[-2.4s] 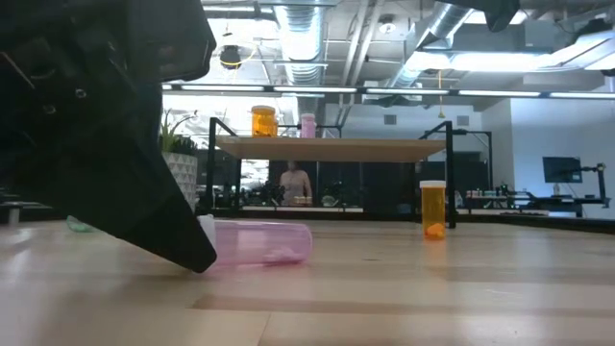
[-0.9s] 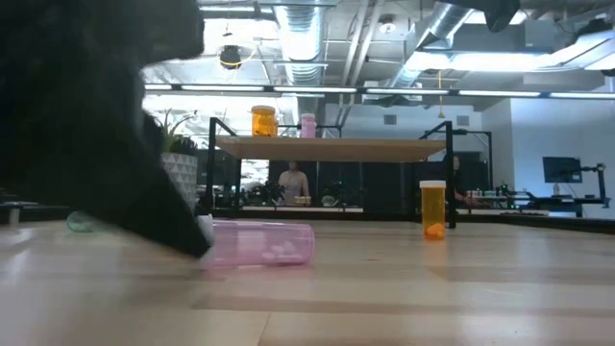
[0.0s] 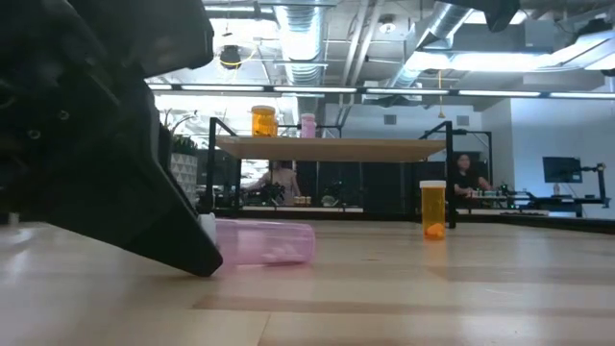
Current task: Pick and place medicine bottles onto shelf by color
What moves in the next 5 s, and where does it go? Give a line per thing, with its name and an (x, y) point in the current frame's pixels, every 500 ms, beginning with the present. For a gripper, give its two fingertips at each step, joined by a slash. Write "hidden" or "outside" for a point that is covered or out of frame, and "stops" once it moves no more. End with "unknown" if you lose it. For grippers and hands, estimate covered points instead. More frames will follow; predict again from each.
pink medicine bottle: (257, 241) (279, 106) (294, 11) (284, 28) (288, 31) (291, 34) (292, 35) (293, 36) (311, 25) (341, 5) (344, 5)
robot's left gripper: (213, 261)/(213, 272) (233, 88)/(231, 83) outside (264, 38)/(264, 26) (277, 41)/(278, 30) (277, 42)/(277, 30) (277, 40)/(277, 28) (283, 41)/(284, 23) outside outside outside
robot's right gripper: outside outside outside/(401, 4) (365, 20)/(366, 31) (324, 34)/(330, 37) (309, 51)/(317, 51) (312, 49)/(316, 49) (311, 47)/(315, 48) (334, 38)/(337, 42) (345, 14)/(347, 21) (345, 8)/(347, 16)

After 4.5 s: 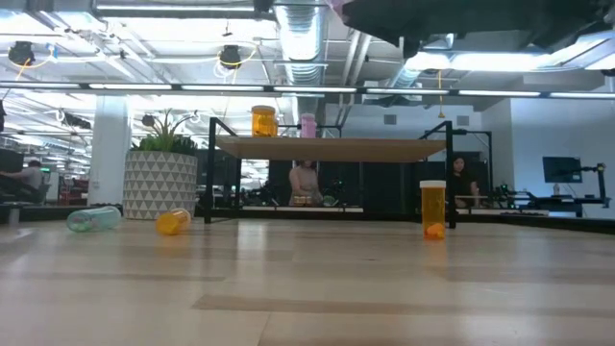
pink medicine bottle: (341, 5) (344, 5) (346, 2) hidden hidden hidden hidden (323, 37) (312, 101) (309, 121) (309, 122)
robot's left gripper: outside outside outside outside outside outside outside (318, 27)/(323, 21) (316, 98)/(322, 95) (312, 115)/(318, 114) (315, 113)/(321, 111)
robot's right gripper: (345, 14)/(347, 21) (345, 8)/(347, 16) (346, 0)/(348, 9) outside/(348, 4) outside/(348, 1) outside/(348, 1) (345, 1)/(347, 12) (350, 59)/(360, 68) (371, 41)/(378, 52) stops

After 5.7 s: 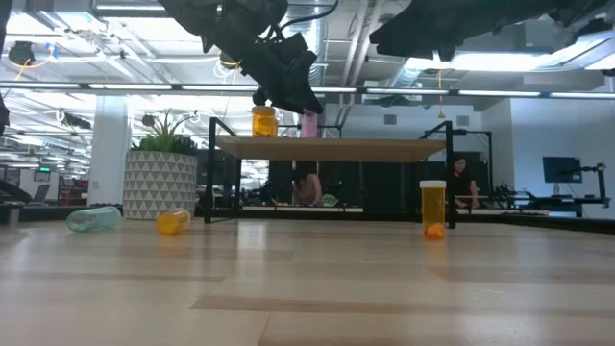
small orange medicine bottle: (433, 210) (433, 210) (433, 210) (433, 210) (433, 210) (433, 210) (433, 210) (428, 204) (404, 154) (369, 97) (353, 119)
robot's left gripper: (313, 115)/(320, 113) (314, 106)/(325, 102) outside outside outside (251, 12)/outside (251, 13)/outside (251, 15)/outside (251, 18)/outside (251, 20)/(249, 0) (251, 24)/(249, 4)
robot's right gripper: (371, 40)/(378, 51) (371, 40)/(378, 52) (382, 26)/(387, 40) (437, 50)/(431, 69) (462, 113)/(455, 131) (447, 172)/(444, 181) (429, 192)/(429, 200) (427, 191)/(427, 196) (394, 138)/(395, 145) (364, 61)/(368, 66) (340, 102)/(345, 105)

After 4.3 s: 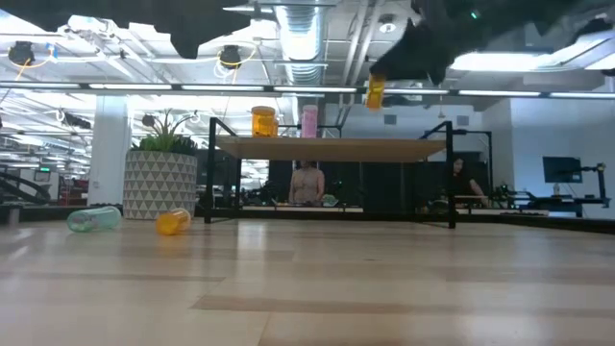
small orange medicine bottle: (376, 88) (359, 110) (343, 132) stops
robot's left gripper: (251, 20)/(249, 0) (251, 24)/(249, 4) (250, 29)/(248, 10) (250, 30)/(248, 11) (250, 31)/(248, 10) (217, 94)/(217, 77) (193, 157)/(204, 143) (271, 49)/(273, 29) (276, 30)/(276, 8) stops
robot's right gripper: (372, 74)/(375, 81) (349, 80)/(354, 85) (336, 127)/(341, 129) (335, 127)/(342, 130) (345, 112)/(354, 117) (378, 55)/(382, 66) (421, 30)/(422, 47) (573, 15)/(530, 58) outside outside outside

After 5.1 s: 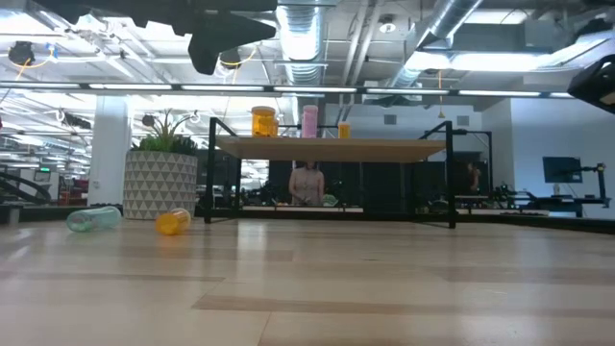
orange medicine bottle: hidden (613, 156) (473, 109) (356, 79) (349, 116) (350, 124) (348, 124) (348, 105) (341, 107) (345, 112) (348, 109)
robot's left gripper: (276, 31)/(277, 8) (276, 31)/(276, 8) (268, 24)/(268, 4) (263, 31)/(262, 13) (260, 43)/(258, 26) (260, 43)/(258, 26) (260, 42)/(258, 25) (260, 42)/(259, 25) (261, 45)/(261, 28) stops
robot's right gripper: outside outside (418, 45)/(413, 56) (359, 61)/(361, 65) (352, 101)/(354, 104) (352, 112)/(355, 114) (349, 109)/(352, 112) (349, 92)/(352, 95) (340, 91)/(343, 96) (345, 93)/(348, 98) (354, 95)/(357, 100)

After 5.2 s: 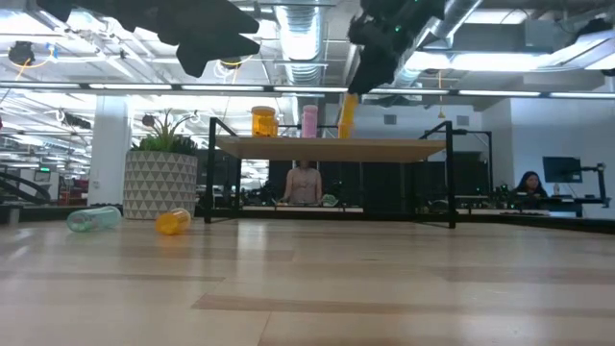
orange medicine bottle: (350, 108) (347, 127) stops
orange medicine bottle: (173, 222) (173, 222) (173, 222) (173, 222) (173, 222) (173, 222) (174, 222) (174, 222) (175, 222) (235, 166) (332, 6)
robot's left gripper: (259, 48)/(258, 31) (258, 51)/(257, 34) (258, 52)/(256, 35) (256, 59)/(256, 40) (220, 128)/(228, 112) (170, 189)/(186, 181) (169, 204)/(187, 202) (170, 207)/(189, 207) (157, 238)/(175, 242) (225, 179)/(230, 178) (348, 4)/outside
robot's right gripper: (350, 92)/(352, 97) (346, 114)/(349, 118) (343, 113)/(347, 117) (353, 94)/(357, 100) (394, 34)/(396, 43) (418, 41)/(420, 49) (423, 32)/(422, 40) (423, 30)/(422, 39) (418, 25)/(418, 34) (417, 17)/(417, 27) outside

